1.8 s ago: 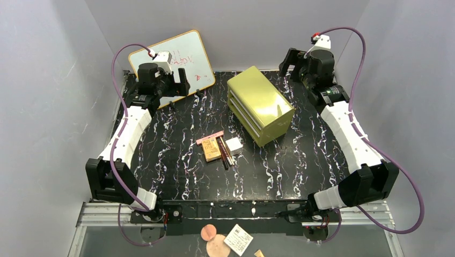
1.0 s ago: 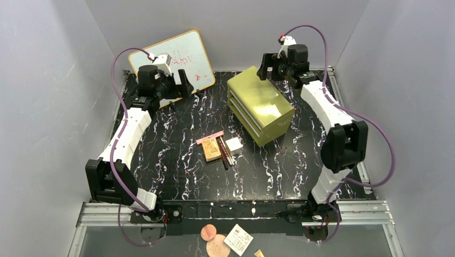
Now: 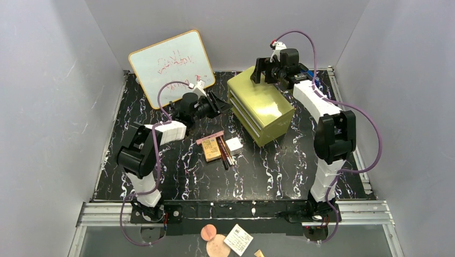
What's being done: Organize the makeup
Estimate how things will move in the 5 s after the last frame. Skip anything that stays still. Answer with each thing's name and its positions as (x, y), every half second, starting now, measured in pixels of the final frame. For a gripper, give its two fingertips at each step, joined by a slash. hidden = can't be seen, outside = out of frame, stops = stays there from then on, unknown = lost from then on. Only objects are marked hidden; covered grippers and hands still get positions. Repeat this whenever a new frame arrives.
green drawer cabinet: (260, 107) (260, 107) (260, 107) (261, 107) (263, 105) (266, 103) (260, 103) (253, 104) stops
left gripper: (213, 93)/(230, 107) (224, 94)/(234, 102) (233, 97)/(238, 101) (236, 99)/(240, 103) (239, 98)/(243, 101) (241, 96)/(245, 99) (236, 97)/(240, 100) (229, 97)/(233, 100) (213, 106)/(217, 108) (212, 107)/(216, 109) (223, 104)/(227, 106)

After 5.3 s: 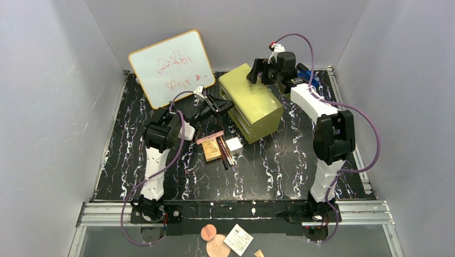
left gripper: (230, 102)/(234, 104) (238, 100)/(242, 103) (238, 100)/(242, 103) (237, 101)/(241, 104) (229, 105)/(233, 107) (220, 104)/(224, 109) (210, 98)/(215, 108) (212, 83)/(218, 98) (221, 77)/(226, 97) (225, 79)/(230, 98) (227, 84)/(231, 101)

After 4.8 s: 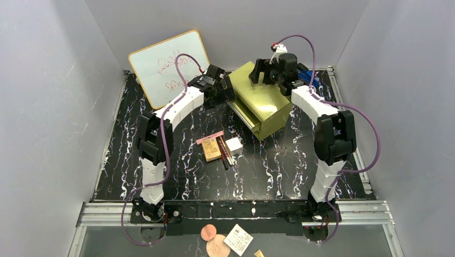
green drawer: (247, 107) (243, 109) (240, 111) stops
left gripper: (228, 82)/(232, 100) (225, 86)/(229, 103) (221, 89)/(226, 106) (217, 91)/(222, 108) (204, 94)/(209, 114) (199, 112)/(204, 133) (216, 132)/(214, 148) (219, 136)/(216, 149) (219, 138)/(214, 150) (217, 140)/(213, 150) (215, 141)/(211, 151)

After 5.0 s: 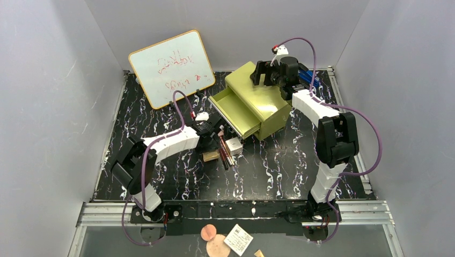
orange makeup palette: (210, 151) (213, 132) (225, 115) (238, 111) (243, 123) (244, 121) (245, 121) stops
left gripper: (215, 141)/(210, 151) (216, 122)/(212, 132) (229, 107)/(225, 116) (240, 103)/(235, 111) (244, 114)/(238, 124) (245, 113)/(238, 123) (247, 111)/(238, 123) (250, 109)/(237, 123) (247, 108)/(232, 122) (249, 134)/(231, 142) (251, 147)/(234, 150)

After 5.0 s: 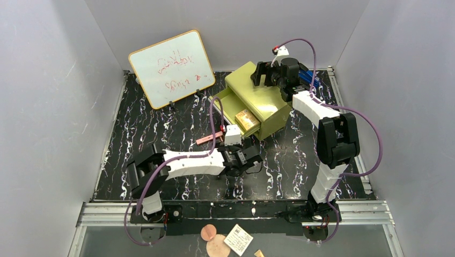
dark red makeup pencil: hidden hidden hidden hidden hidden (214, 161) (208, 163) (200, 164) (194, 166) (189, 167) (184, 167)
left gripper: (252, 147)/(234, 150) (252, 143)/(232, 147) (250, 143)/(232, 147) (245, 142)/(233, 146) (244, 142)/(233, 146) (243, 140)/(231, 144) (239, 135)/(227, 139) (237, 124)/(225, 129) (232, 107)/(221, 113) (237, 101)/(225, 107) (237, 102)/(226, 108)

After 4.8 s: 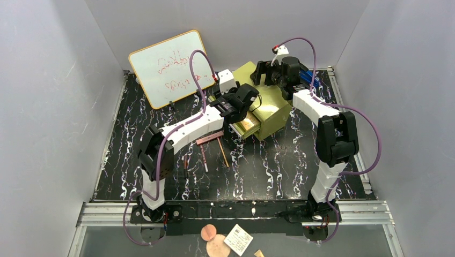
dark red makeup pencil: (186, 167) (181, 168) (178, 168) (175, 168) (172, 168) stops
left gripper: (237, 102)/(226, 107) (237, 104)/(225, 109) (237, 106)/(225, 110) (239, 105)/(224, 111) (239, 102)/(223, 109) (226, 101)/(211, 110) (210, 119)/(204, 136) (215, 129)/(204, 144) (215, 131)/(207, 143) (209, 129)/(205, 138) (202, 124)/(199, 132)

